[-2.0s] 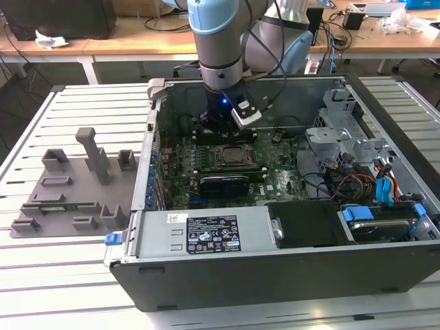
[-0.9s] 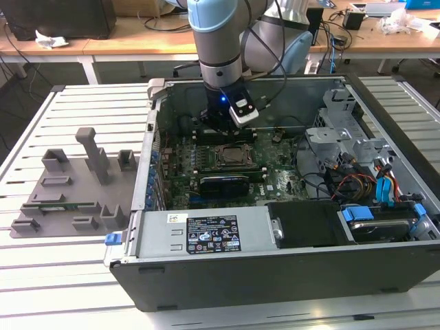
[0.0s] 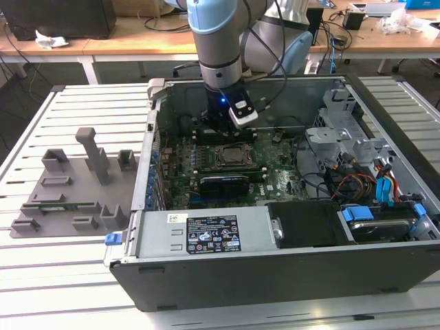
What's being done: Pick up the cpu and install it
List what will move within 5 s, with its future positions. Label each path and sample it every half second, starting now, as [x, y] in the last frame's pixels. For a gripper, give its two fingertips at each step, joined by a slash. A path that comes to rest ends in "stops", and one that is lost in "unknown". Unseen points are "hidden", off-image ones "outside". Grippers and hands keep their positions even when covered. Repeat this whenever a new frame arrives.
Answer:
gripper: [232, 143]/[232, 143] [234, 144]/[233, 144] [235, 144]/[234, 144] [236, 145]/[236, 145] [236, 143]/[236, 143] [236, 143]/[236, 143] [236, 139]/[236, 139] [237, 143]/[236, 143] [236, 148]/[235, 148] [236, 149]/[236, 149] [237, 153]/[236, 153]

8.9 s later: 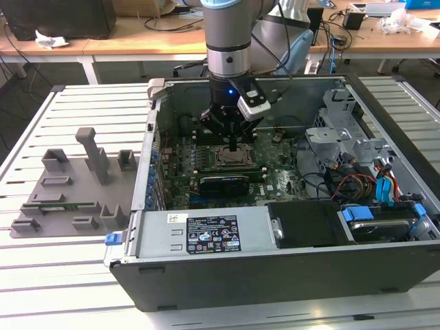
gripper: [233, 152]/[233, 152] [234, 150]/[233, 150] [234, 150]/[233, 150] [234, 150]/[233, 150] [234, 150]/[233, 150] [234, 150]/[233, 150] [234, 155]/[234, 155] [235, 159]/[235, 159] [235, 161]/[235, 161] stops

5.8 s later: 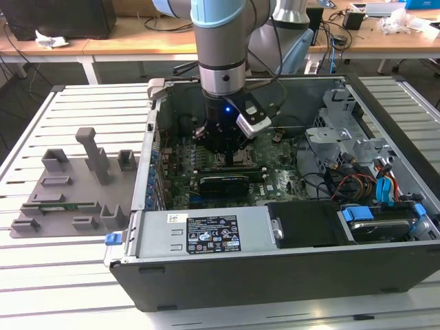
gripper: [230, 167]/[229, 167] [229, 167]/[229, 167] [229, 167]/[228, 167] [226, 168]/[226, 168] [226, 168]/[226, 168] [223, 168]/[223, 169] [222, 170]/[221, 170] [221, 169]/[220, 169] stops

